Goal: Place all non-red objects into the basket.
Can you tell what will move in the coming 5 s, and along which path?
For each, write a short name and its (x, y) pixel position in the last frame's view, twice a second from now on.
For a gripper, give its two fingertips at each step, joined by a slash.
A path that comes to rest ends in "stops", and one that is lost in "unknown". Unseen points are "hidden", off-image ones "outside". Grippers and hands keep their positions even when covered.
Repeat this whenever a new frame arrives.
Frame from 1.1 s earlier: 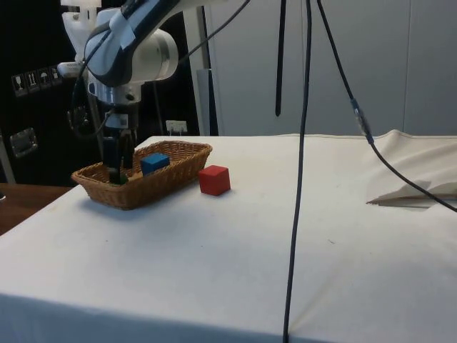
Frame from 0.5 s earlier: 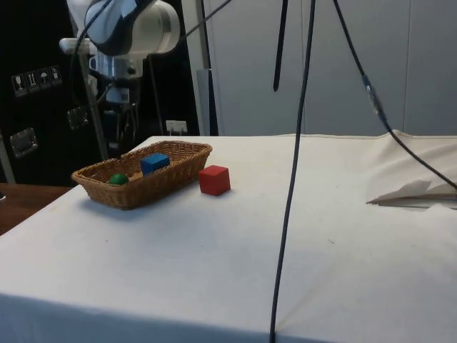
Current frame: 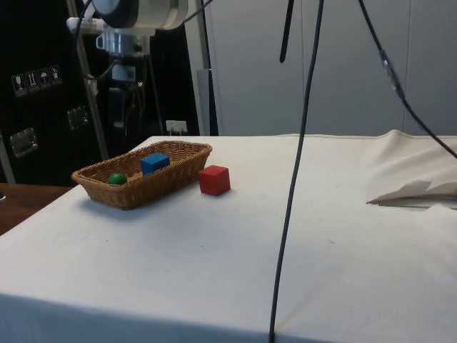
black two-finger robot gripper: (120, 136)/(134, 131) (129, 121)/(141, 119) (136, 111)/(149, 110) (147, 107)/(160, 107) (157, 103)/(171, 103) (167, 101)/(181, 101) (176, 103)/(190, 98) (184, 106)/(199, 95) (184, 105)/(202, 91) (187, 104)/(208, 91) (202, 104)/(222, 92)

